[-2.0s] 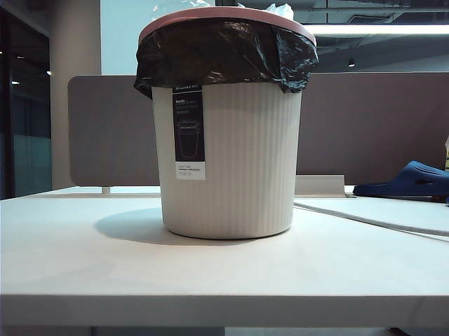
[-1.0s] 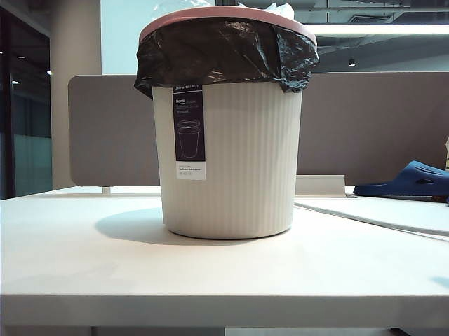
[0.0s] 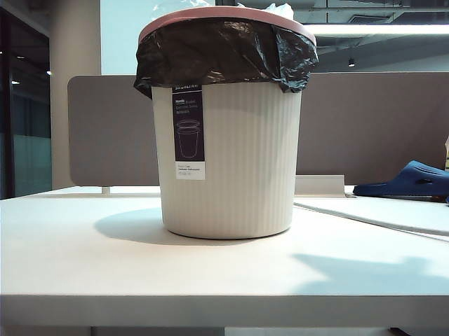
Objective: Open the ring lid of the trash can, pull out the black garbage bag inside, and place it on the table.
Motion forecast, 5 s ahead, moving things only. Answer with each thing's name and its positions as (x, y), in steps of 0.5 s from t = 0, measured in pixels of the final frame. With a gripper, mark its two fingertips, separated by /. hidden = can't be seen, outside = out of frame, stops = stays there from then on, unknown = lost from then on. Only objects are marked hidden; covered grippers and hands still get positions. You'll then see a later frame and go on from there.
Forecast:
pink ring lid: (227, 34) (227, 34) (227, 34) (227, 34) (227, 33) (227, 31) (227, 26) (229, 20) (229, 16) (229, 15) (232, 13)
robot's left gripper: outside outside (142, 4)/outside (149, 5)/outside (161, 30)/outside (165, 18)/outside (166, 1)/outside outside outside outside outside

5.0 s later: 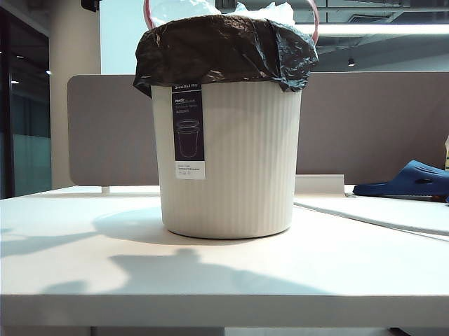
pink ring lid: (232, 13) (232, 12) (232, 12) (232, 12) (232, 12) (232, 12) (229, 22) (227, 34) stops
robot's left gripper: outside outside outside outside outside outside outside outside (178, 9)/outside (174, 17)/outside (170, 15)/outside

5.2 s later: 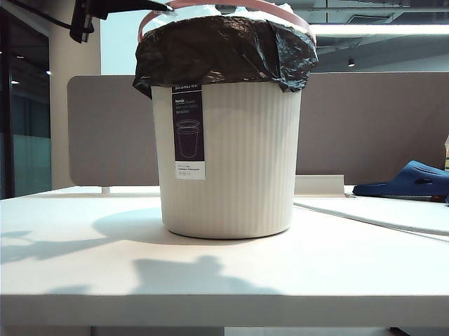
pink ring lid: (227, 29) (228, 23) (229, 18) (229, 15) (229, 15) (230, 15) (230, 13) (231, 9) (239, 4) (248, 0) (254, 0)
robot's left gripper: (171, 8)/outside outside outside outside outside outside outside outside outside outside outside

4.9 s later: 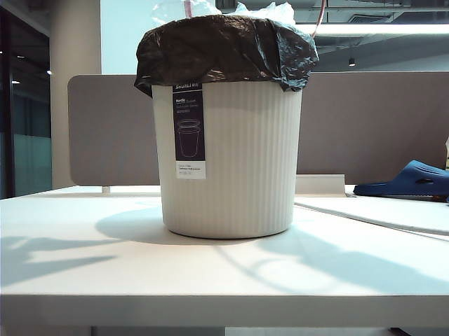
pink ring lid: (255, 0) (245, 5) (231, 10) (233, 7) (235, 5) (235, 5) (236, 5) (236, 5) (239, 3) (244, 1) (247, 1)
robot's left gripper: outside outside (150, 18)/outside outside outside outside outside outside outside outside outside

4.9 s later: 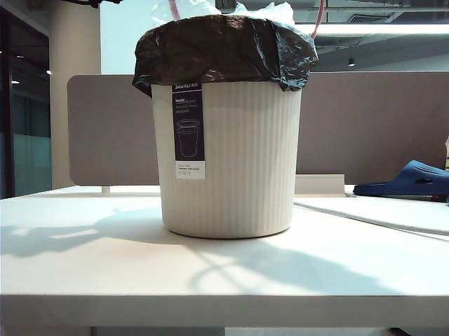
pink ring lid: (246, 1) (250, 0) (255, 1) (260, 2) (264, 4) (272, 19) (267, 44) stops

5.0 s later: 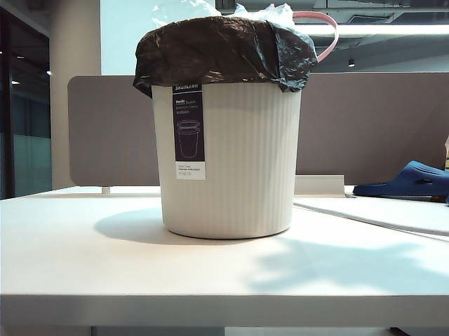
robot's left gripper: outside outside outside outside (86, 51)/(101, 1) (112, 85)/(122, 37) (138, 86)/(143, 36) (136, 86)/(141, 38) (141, 84)/(146, 49) (148, 76)/(150, 59) (149, 68)/(149, 67)
robot's right gripper: outside outside outside outside outside outside outside outside outside outside (294, 12)/(303, 57)

